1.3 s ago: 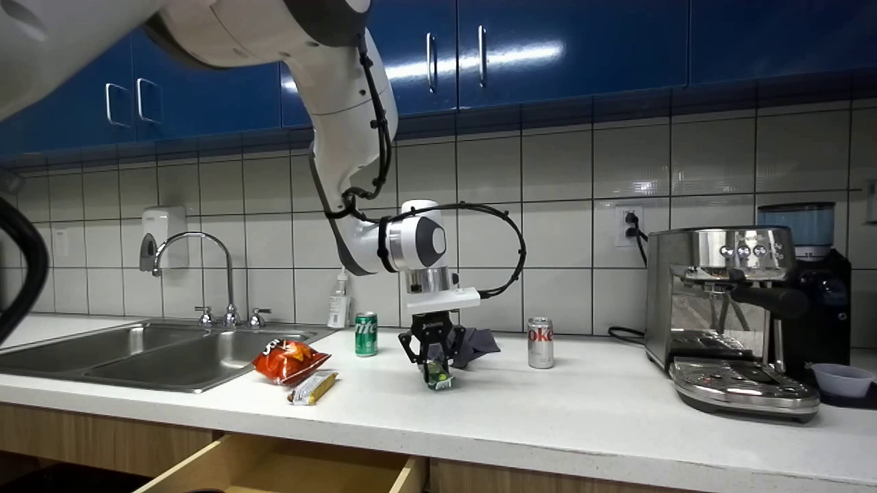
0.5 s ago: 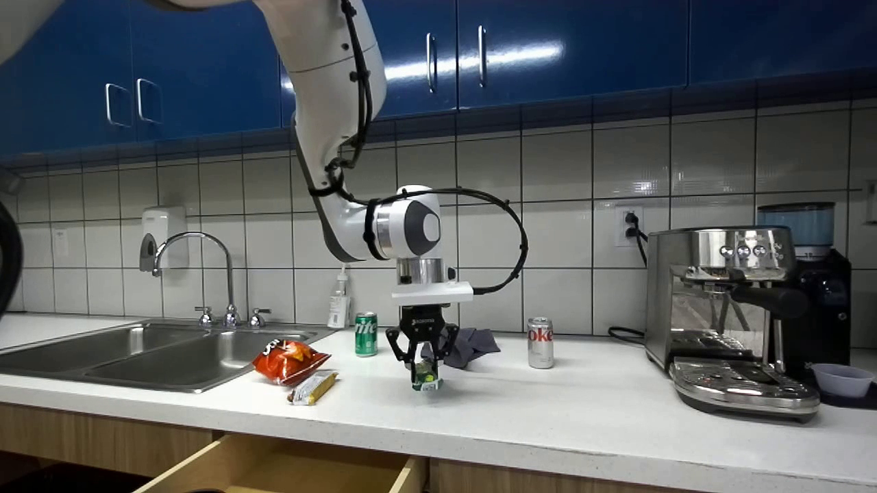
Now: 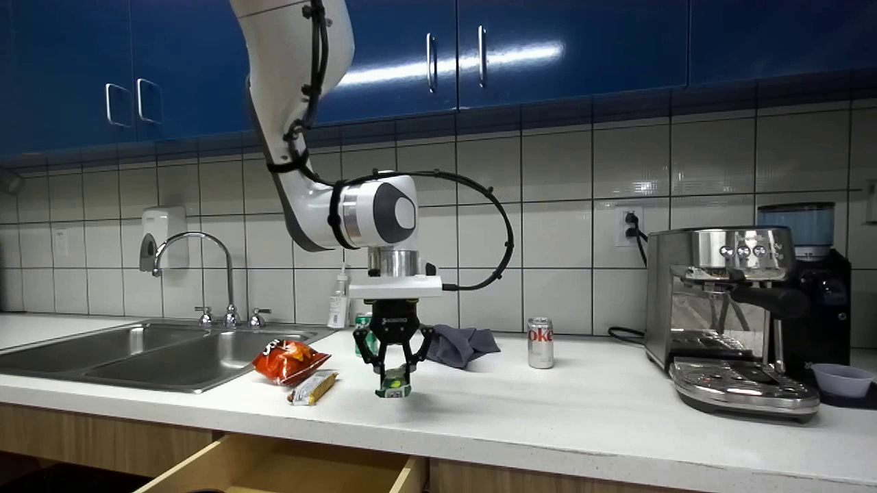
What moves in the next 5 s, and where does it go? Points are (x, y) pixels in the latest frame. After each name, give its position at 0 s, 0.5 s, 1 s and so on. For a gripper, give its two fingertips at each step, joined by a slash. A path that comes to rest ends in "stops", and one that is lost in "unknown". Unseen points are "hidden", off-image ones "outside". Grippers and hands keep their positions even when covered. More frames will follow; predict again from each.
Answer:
green snack packet: (395, 383) (358, 413) (322, 443) (293, 473) (293, 492) hidden hidden hidden hidden hidden hidden
gripper: (407, 387)/(386, 388) (368, 404)/(344, 405) (332, 442)/(304, 443) (316, 474)/(287, 475) outside outside outside outside (340, 478)/(279, 479) (342, 447)/(277, 451) (342, 417)/(275, 427)

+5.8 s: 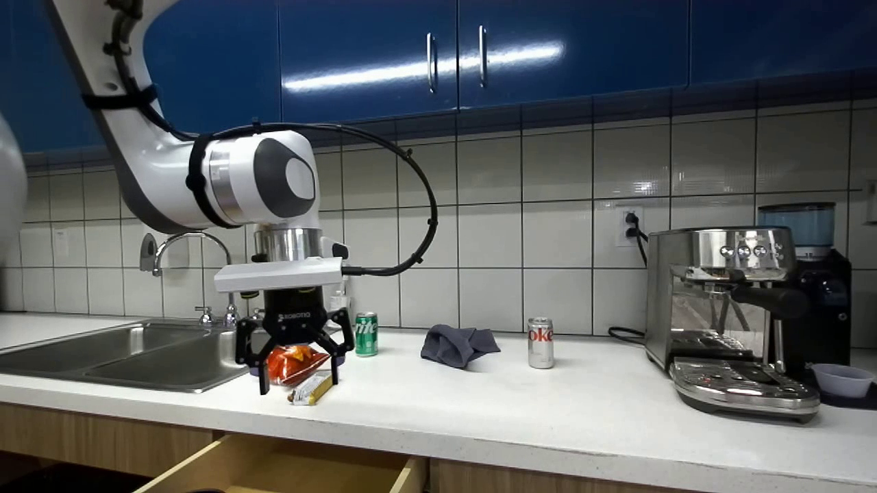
gripper: (334, 382)/(269, 393) (320, 372)/(261, 378) (304, 379)/(251, 382) (309, 380)/(263, 382) (318, 382)/(275, 383) (330, 388)/(288, 389) (334, 386)/(293, 387) (333, 391)/(304, 392) (327, 393)/(310, 393) (321, 389)/(303, 389) (306, 396)/(288, 396)

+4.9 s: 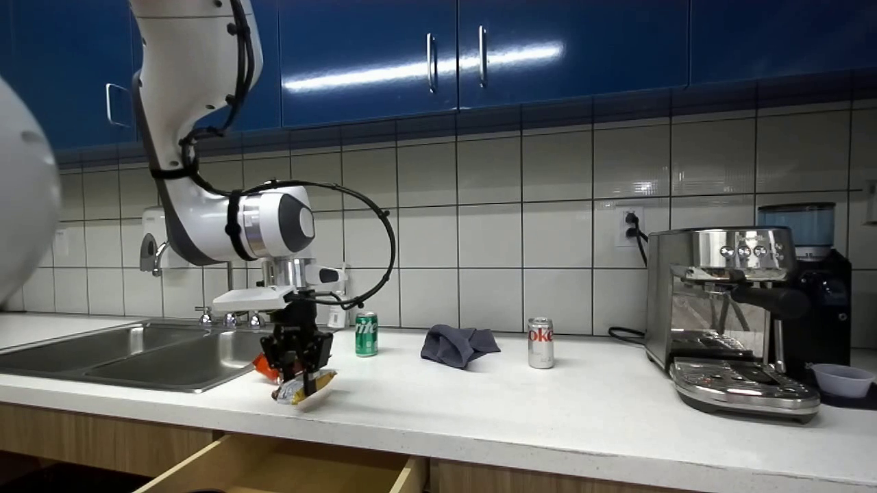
yellow and silver snack bar: (303, 388) (282, 400) (254, 419) (254, 439) (260, 453) (260, 467) (270, 479) hidden hidden hidden hidden
gripper: (311, 393)/(292, 393) (289, 407)/(270, 407) (260, 426)/(240, 425) (258, 449)/(238, 446) (264, 462)/(245, 459) (262, 478)/(244, 474) outside/(251, 489) outside (319, 491)/(286, 482) (337, 479)/(293, 470) (324, 492)/(269, 482)

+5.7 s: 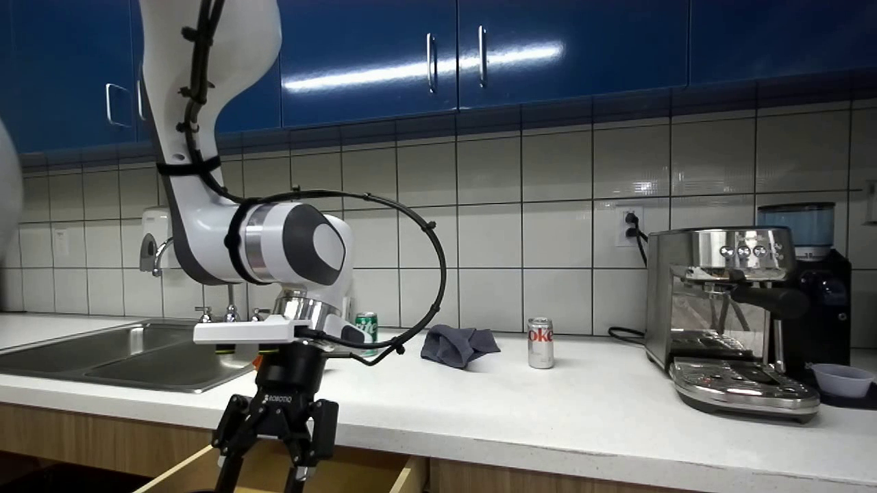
wooden drawer: (281, 485) (281, 485) (281, 485) (281, 485) (281, 485) (281, 485) (285, 482) (290, 479) (294, 477) (298, 475) (302, 473)

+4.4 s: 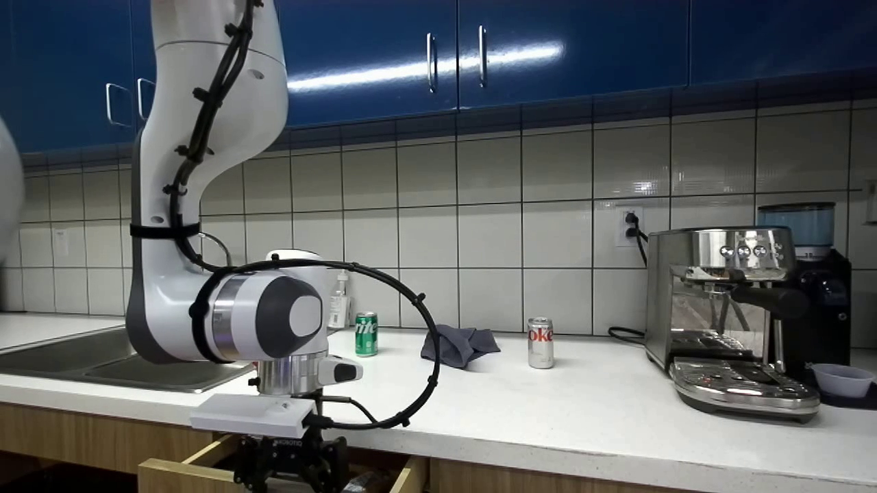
wooden drawer: (297, 475) (301, 474) (305, 472) (309, 471) (314, 469) stops
gripper: outside outside outside (350, 486)/(295, 489) (357, 476)/(305, 478) (356, 478)/(305, 478) (355, 476)/(305, 477) (352, 450)/(301, 450) (348, 414)/(297, 413) (351, 370)/(302, 370) (351, 365)/(303, 365)

